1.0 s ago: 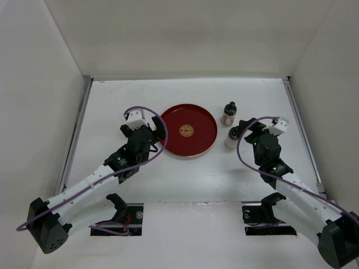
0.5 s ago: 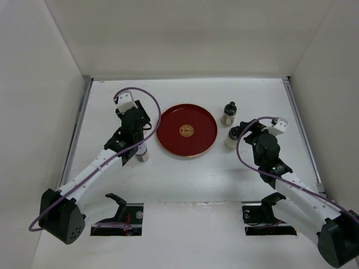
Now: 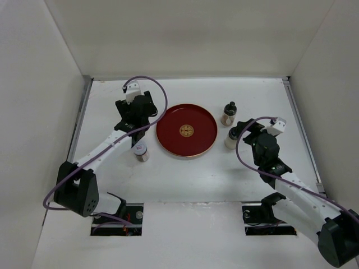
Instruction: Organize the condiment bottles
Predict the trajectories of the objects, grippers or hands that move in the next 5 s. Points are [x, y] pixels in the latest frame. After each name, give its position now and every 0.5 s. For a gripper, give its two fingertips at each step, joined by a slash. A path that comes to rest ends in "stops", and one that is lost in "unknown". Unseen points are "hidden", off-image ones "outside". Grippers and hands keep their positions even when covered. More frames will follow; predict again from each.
tall white bottle with blue label: hidden [141, 123] [145, 116] [162, 109] [174, 114] stops
black-capped white condiment bottle: [232, 138] [232, 138] [232, 138] [232, 138] [232, 138] [232, 138] [232, 138] [209, 116] [195, 114] stops
robot's left gripper: [128, 110]/[146, 104] [131, 112]/[142, 108] [130, 109]/[141, 104] [158, 101]/[170, 99] [164, 104]/[181, 103] [153, 106]/[173, 103] [131, 139]/[150, 134] [124, 149]/[144, 143] [127, 151]/[147, 145] [130, 151]/[149, 147] [141, 141]/[154, 140]
robot's right gripper: [239, 122]/[255, 129] [236, 123]/[252, 129] [236, 123]/[252, 129] [236, 123]/[252, 129] [230, 125]/[246, 130] [228, 132]/[246, 137] [229, 129]/[242, 132] [206, 108]/[219, 110] [190, 105]/[207, 106] [202, 95]/[222, 96] [221, 103]/[240, 106]

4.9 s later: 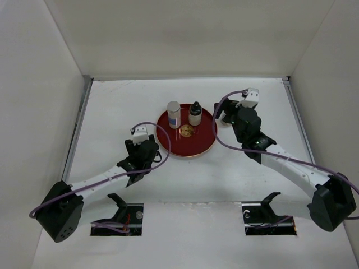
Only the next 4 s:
black-capped tan spice bottle: [229, 114] [229, 114] [229, 114] [229, 114] [228, 114] [220, 107] [208, 118] [201, 133] [201, 134]
robot's left gripper: [137, 146]/[150, 144] [163, 120]/[177, 119] [170, 128]/[183, 129] [161, 120]/[182, 118] [133, 134]/[151, 128] [123, 145]/[140, 137] [124, 146]/[141, 137] [125, 147]/[142, 138] [130, 148]/[148, 141]
robot's right gripper: [216, 103]/[235, 105] [240, 104]/[258, 109] [240, 106]/[258, 111] [228, 109]/[246, 114] [221, 107]/[238, 110] [226, 103]/[239, 105] [203, 112]/[216, 112] [190, 127]/[207, 125] [212, 113]/[231, 114]

